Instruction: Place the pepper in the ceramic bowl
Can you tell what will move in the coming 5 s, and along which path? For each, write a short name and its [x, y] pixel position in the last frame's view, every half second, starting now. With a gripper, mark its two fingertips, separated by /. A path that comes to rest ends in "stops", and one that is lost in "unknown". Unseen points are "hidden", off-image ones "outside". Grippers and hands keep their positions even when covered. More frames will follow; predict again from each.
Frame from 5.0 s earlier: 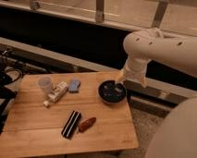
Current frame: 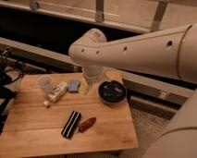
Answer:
robot's right gripper: [87, 93]/[109, 81] [85, 97]/[108, 87] [89, 102]/[113, 101] [85, 102]/[108, 102] [88, 106]/[111, 106] [82, 116]/[103, 113] [84, 118]/[101, 117] [82, 118]/[99, 116] [82, 117]/[102, 115] [81, 119]/[101, 116] [79, 121]/[99, 116]

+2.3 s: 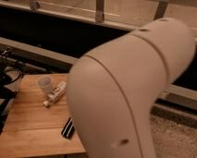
robot's right gripper: [84, 111]/[106, 109] [83, 117]/[104, 116] [84, 118]/[98, 117] [82, 117]/[102, 115] [83, 117]/[102, 116] [80, 121]/[99, 116] [80, 120]/[99, 116] [81, 124]/[102, 122] [78, 128]/[100, 125] [78, 125]/[99, 123] [81, 123]/[102, 124]

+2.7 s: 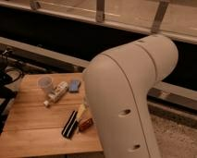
robot's right gripper: [79, 121]/[99, 116] [79, 121]/[99, 118] [80, 126]/[101, 125] [78, 126]/[100, 124] [79, 124]/[101, 124] [82, 123]/[102, 124] [79, 123]/[99, 124] [79, 125]/[99, 126] [83, 126]/[95, 126] [85, 125]/[92, 125] [83, 124]/[90, 124]

